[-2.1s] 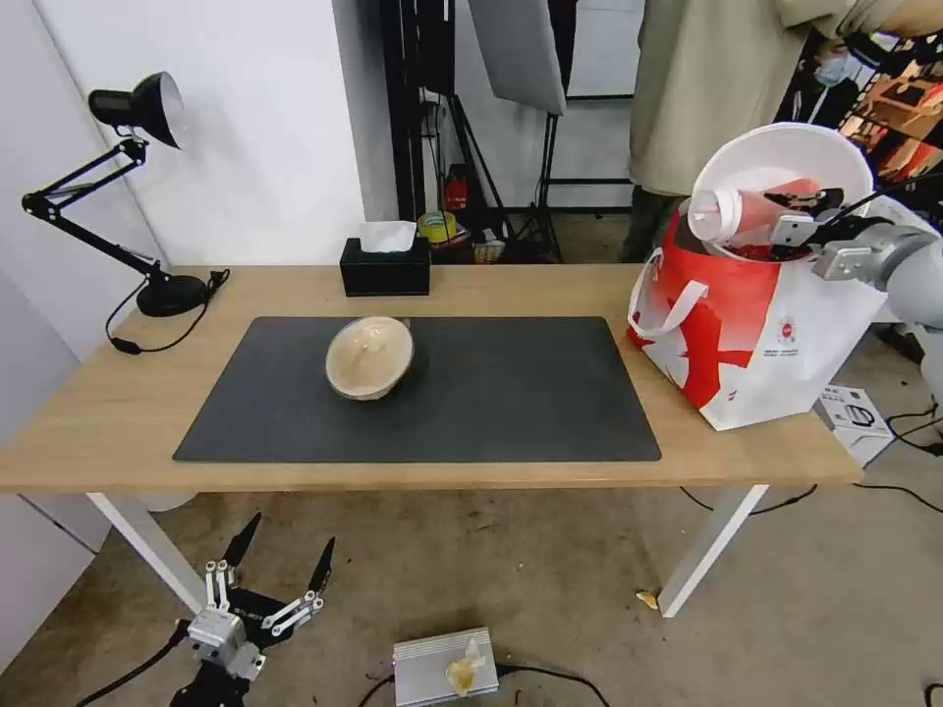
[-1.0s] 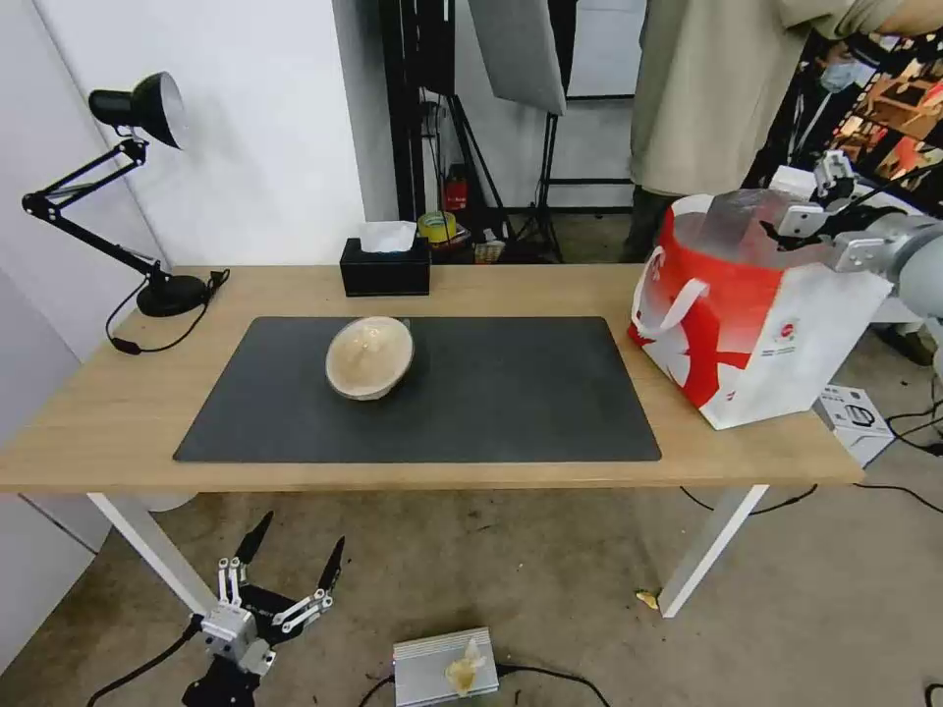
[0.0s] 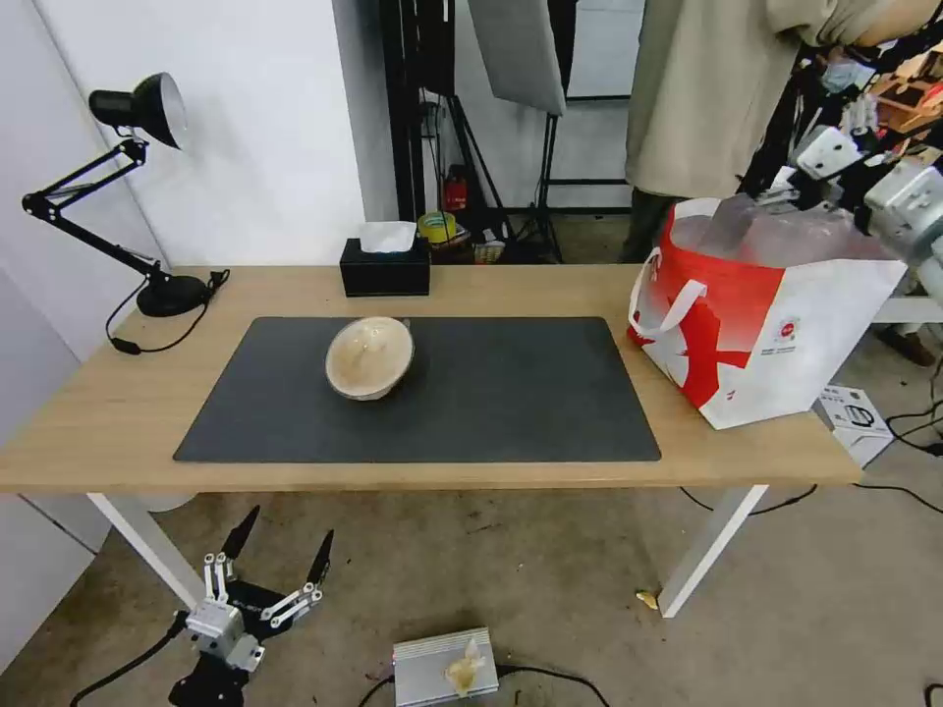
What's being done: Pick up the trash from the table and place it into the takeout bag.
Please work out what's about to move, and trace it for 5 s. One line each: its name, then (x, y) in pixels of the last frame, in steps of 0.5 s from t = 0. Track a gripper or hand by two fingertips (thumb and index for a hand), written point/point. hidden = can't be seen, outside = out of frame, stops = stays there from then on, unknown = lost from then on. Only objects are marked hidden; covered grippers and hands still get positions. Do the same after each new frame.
human hand: outside outside outside outside (911, 32)/(924, 40) (898, 26)/(915, 42) (891, 25)/(909, 44) (887, 36)/(904, 52) (881, 53)/(899, 62) (828, 115)/(818, 133) (796, 144)/(785, 153)
robot's left gripper: (257, 514)/(333, 539) (243, 505)/(322, 526) (249, 484)/(331, 505) (243, 466)/(328, 486) (257, 453)/(341, 475) (260, 440)/(344, 462) (278, 439)/(360, 463) (283, 442)/(364, 467) (307, 417)/(384, 446) (298, 386)/(374, 415) (312, 373)/(379, 406)
robot's right gripper: (825, 99)/(757, 178) (765, 130)/(679, 184) (770, 219)/(682, 254) (750, 321)/(665, 347) (708, 389)/(628, 416) (667, 424)/(591, 454) (654, 430)/(580, 464) stops

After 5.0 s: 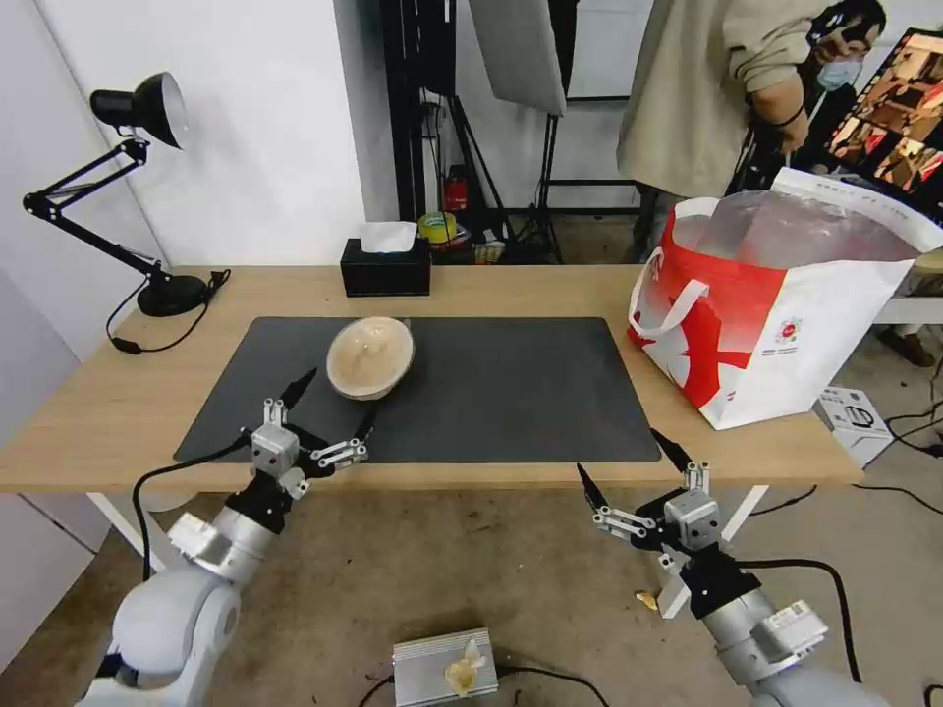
human hand: (796, 144)/(785, 153) (771, 184)/(760, 191) (766, 195)/(753, 202) stops
robot's left gripper: (312, 373)/(379, 406) (320, 370)/(380, 407) (324, 357)/(380, 399) (328, 351)/(380, 396) (322, 357)/(372, 402) (340, 356)/(386, 403) (349, 357)/(393, 403) (352, 353)/(395, 398) (360, 356)/(403, 400) (357, 359)/(399, 402) (350, 361)/(391, 403)

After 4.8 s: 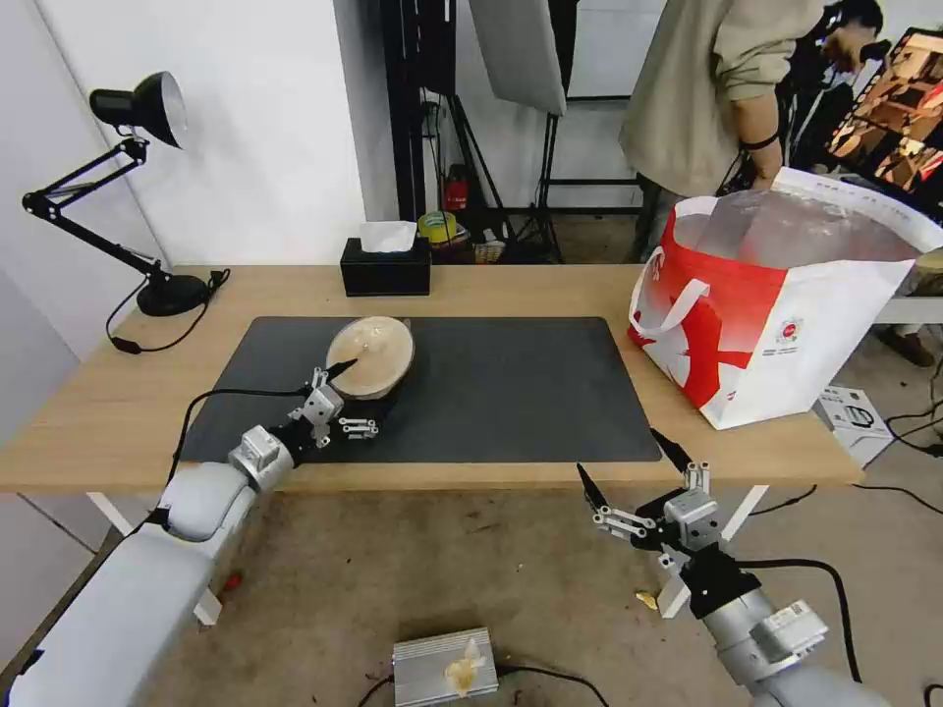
beige plastic bowl: (368, 358) (368, 358) (370, 358) (367, 356) (353, 350) (357, 348) (356, 350) (340, 340) (322, 322) (329, 301) (342, 280)
human hand: (769, 197)/(756, 205) (769, 197)/(756, 205) (770, 197)/(757, 205) (771, 197)/(757, 205) (770, 197)/(757, 205) (769, 197)/(756, 205) (769, 197)/(756, 205) (770, 195)/(757, 202) (773, 191)/(759, 198) (770, 188)/(752, 194) (765, 186)/(743, 190)
robot's left gripper: (352, 361)/(394, 403) (347, 360)/(389, 402) (350, 358)/(390, 399) (360, 359)/(394, 394) (375, 373)/(388, 386) (379, 379)/(380, 380) (378, 375)/(378, 375) (360, 360)/(361, 360) (340, 347)/(340, 347) (347, 343)/(347, 343) (359, 312)/(359, 313)

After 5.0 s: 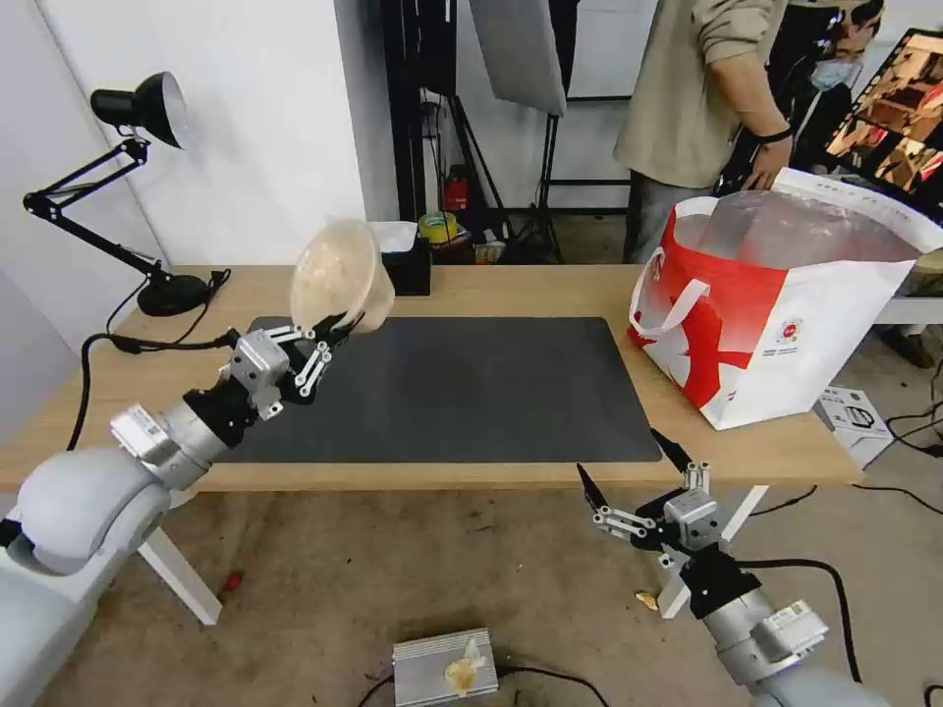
beige plastic bowl: (342, 280) (390, 265) (441, 241) (492, 216) (536, 192) (574, 177) (616, 169) (670, 166) (704, 156) (725, 157) (728, 180)
robot's left gripper: (359, 312)/(359, 313) (404, 303)/(404, 303) (467, 284)/(467, 284) (496, 263)/(496, 263) (551, 239)/(551, 239) (590, 225)/(591, 225) (631, 218)/(631, 219) (680, 217)/(680, 217) (707, 209)/(707, 209) (742, 204)/(742, 204) (734, 225)/(734, 225)

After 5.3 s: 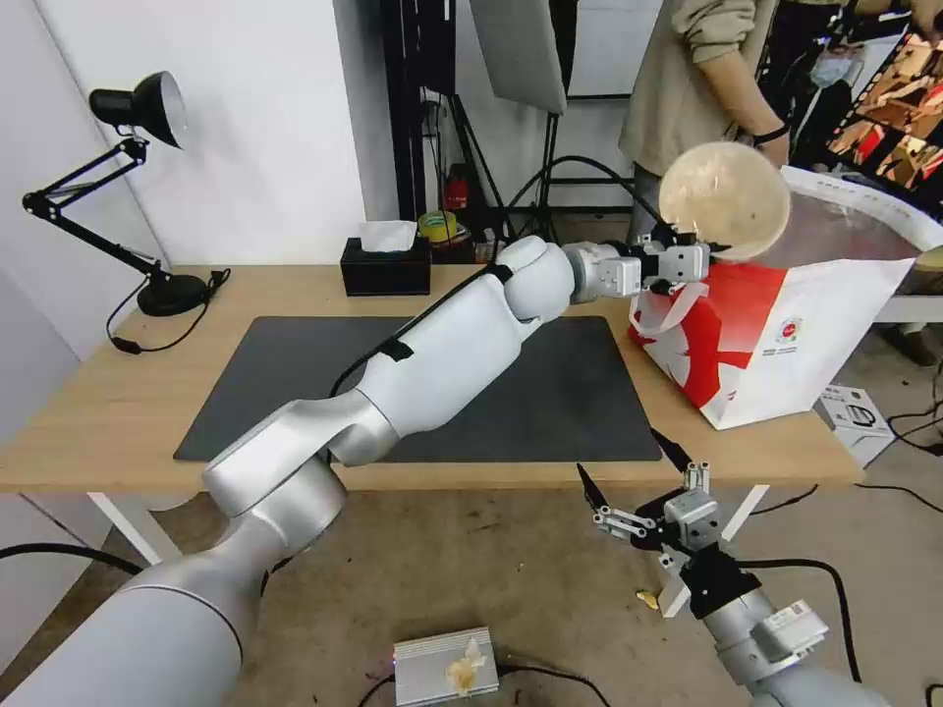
beige plastic bowl: (725, 202) (721, 237) (712, 240) (723, 249) hidden hidden hidden hidden hidden hidden hidden
robot's left gripper: (730, 248)/(730, 248) (724, 280)/(724, 280) (716, 282)/(716, 282) (723, 260)/(719, 289) (732, 227)/(723, 295) (740, 209)/(730, 286) (739, 163)/(747, 245) (707, 173)/(748, 242) (629, 192)/(686, 240) (547, 189)/(607, 230) (414, 229)/(475, 265)

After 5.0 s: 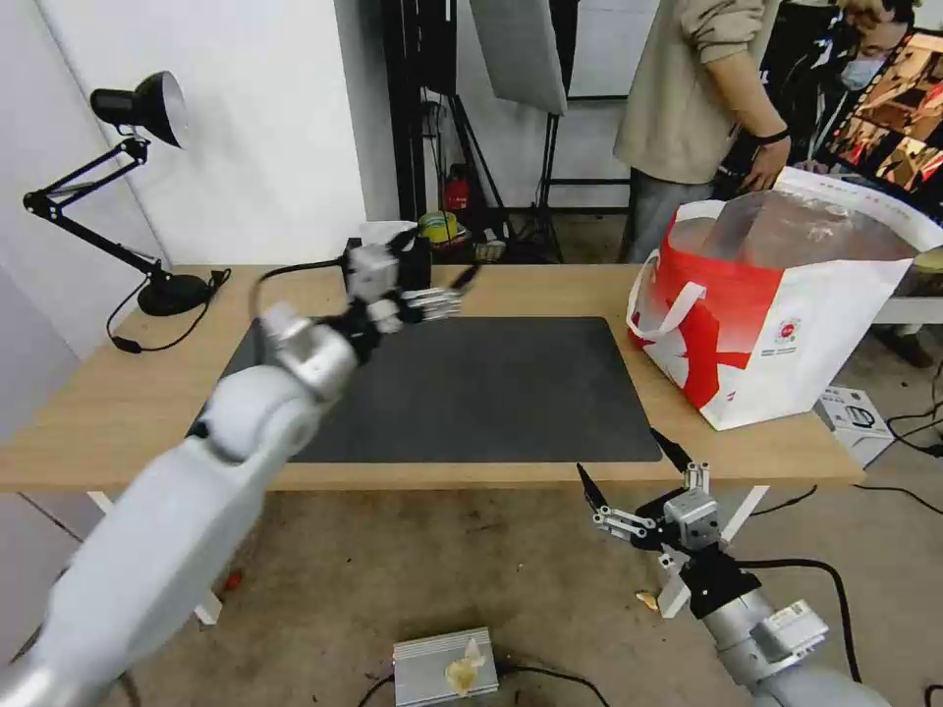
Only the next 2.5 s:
robot's left gripper: (414, 229)/(475, 265) (289, 265)/(359, 296) (234, 329)/(311, 354) (226, 376)/(309, 393) (236, 433)/(317, 452) (251, 451)/(329, 476)

